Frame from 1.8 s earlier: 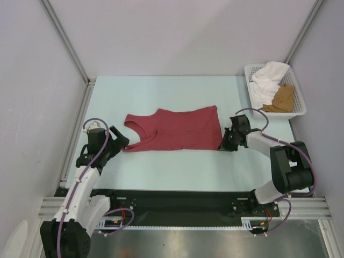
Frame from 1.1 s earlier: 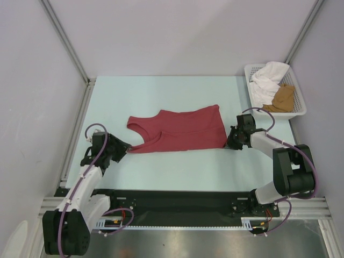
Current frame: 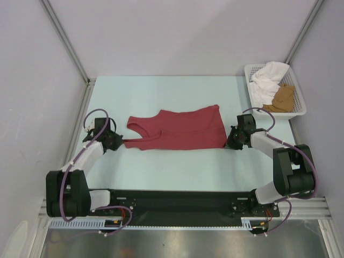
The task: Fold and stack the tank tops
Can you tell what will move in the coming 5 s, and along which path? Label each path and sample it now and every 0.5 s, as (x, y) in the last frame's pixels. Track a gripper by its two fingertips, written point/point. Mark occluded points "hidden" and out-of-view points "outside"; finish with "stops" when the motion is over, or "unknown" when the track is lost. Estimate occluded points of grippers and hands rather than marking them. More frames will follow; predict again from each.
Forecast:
red tank top: (182, 130) (182, 130) (182, 130) (182, 130) (182, 130) (182, 130) (182, 130) (182, 134) (184, 140) (184, 143) (184, 143)
robot's left gripper: (122, 142)/(122, 142) (114, 144)/(126, 131) (114, 152)/(120, 145) (124, 148)/(126, 145) (124, 147)/(129, 142) (126, 142)/(126, 142) (121, 142)/(121, 142) (122, 159)/(122, 159) (119, 163)/(119, 163) (111, 172)/(116, 160) (119, 138)/(128, 129)
robot's right gripper: (225, 146)/(225, 146) (225, 146)/(225, 146) (225, 146)/(225, 146) (225, 146)/(225, 146) (225, 146)/(225, 146) (225, 146)/(225, 146) (226, 145)/(226, 145) (227, 152)/(227, 152) (227, 155)/(227, 155) (228, 155)/(234, 159) (223, 131)/(230, 134)

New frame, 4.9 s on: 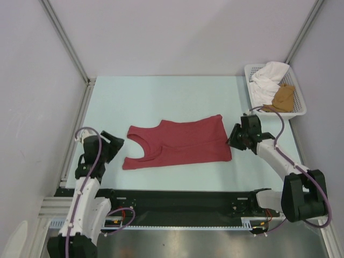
robot's left gripper: (114, 151)/(122, 140) (145, 119)/(156, 113) (158, 117)/(168, 113) (162, 120)/(170, 117) (165, 118)/(166, 118) (162, 112)/(162, 112) (162, 112)/(162, 112) (159, 119)/(159, 119) (160, 125)/(160, 125) (159, 132)/(159, 132) (159, 139)/(159, 139)
robot's right gripper: (227, 143)/(231, 145) (221, 115)/(228, 119) (218, 117)/(224, 120) (218, 115)/(219, 115) (219, 116)/(219, 116) (223, 111)/(223, 111) (224, 109)/(224, 109) (224, 115)/(224, 115) (226, 121)/(226, 121) (228, 124)/(228, 124) (229, 129)/(229, 129)

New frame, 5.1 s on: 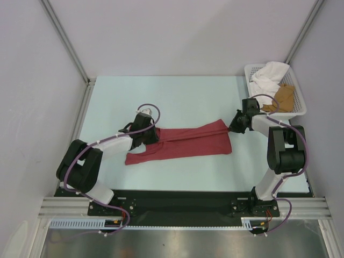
robot's left gripper: (159, 139)/(159, 139) (157, 147)/(157, 147) (154, 146)/(156, 145) (151, 124)/(163, 122) (160, 121)/(171, 120) (163, 123)/(170, 123) (168, 123)/(174, 123) (171, 123)/(171, 123) (167, 126)/(167, 126) (168, 132)/(168, 132) (167, 138)/(167, 138)
robot's right gripper: (230, 129)/(230, 129) (230, 130)/(231, 131) (231, 126)/(236, 130) (229, 120)/(234, 123) (223, 124)/(227, 127) (221, 127)/(225, 129) (222, 128)/(225, 129) (222, 128)/(225, 129) (222, 128)/(225, 129) (223, 129)/(225, 131) (225, 131)/(225, 131)

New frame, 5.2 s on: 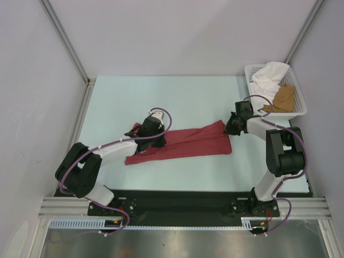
robot's left gripper: (165, 142)/(165, 142) (166, 147)/(166, 147) (167, 147)/(167, 147) (167, 147)/(167, 147) (161, 146)/(166, 146) (134, 128)/(146, 125) (130, 126)/(138, 125) (129, 128)/(129, 128) (128, 145)/(130, 144) (118, 145)/(123, 141) (119, 148)/(130, 141)
robot's right gripper: (225, 131)/(225, 131) (225, 131)/(228, 133) (199, 133)/(199, 133) (173, 144)/(173, 144) stops

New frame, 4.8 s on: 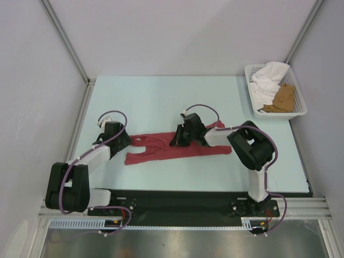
red tank top: (184, 144) (184, 144) (184, 144) (184, 144) (185, 143) (185, 142) (181, 141) (173, 139) (169, 136) stops
robot's left gripper: (119, 146)/(129, 140) (116, 144)/(129, 135) (141, 151)/(152, 145) (142, 165)/(152, 156) (141, 159)/(150, 146) (136, 143)/(144, 128) (136, 128)/(147, 116) (147, 105)/(155, 100) (165, 95)/(175, 87) (131, 92)/(143, 82) (143, 122)/(156, 114)
robot's right gripper: (171, 145)/(171, 145) (171, 145)/(171, 145) (179, 138)/(184, 139) (207, 120)/(217, 123) (213, 116)/(225, 119) (216, 125)/(224, 127) (213, 134)/(221, 134) (192, 154)/(200, 152) (184, 160)/(194, 158) (185, 133)/(192, 134) (178, 118)/(183, 120)

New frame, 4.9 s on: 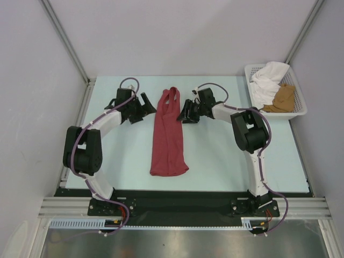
red tank top: (169, 135) (170, 134) (173, 129) (175, 127) stops
robot's left gripper: (143, 118)/(156, 111) (149, 120)/(161, 114) (157, 117)/(164, 114) (157, 110)/(167, 105) (141, 124)/(155, 117) (129, 142)/(142, 137) (138, 148)/(150, 146) (143, 153)/(155, 152) (146, 159)/(159, 159) (153, 160)/(165, 158) (161, 161)/(166, 160)
robot's right gripper: (178, 120)/(183, 122) (181, 114)/(181, 114) (190, 110)/(190, 110) (188, 106)/(190, 107) (195, 120)/(202, 123) (199, 140)/(212, 140) (192, 154)/(202, 154) (190, 161)/(192, 161) (189, 166)/(194, 166) (190, 159)/(195, 160) (192, 161)/(192, 161)

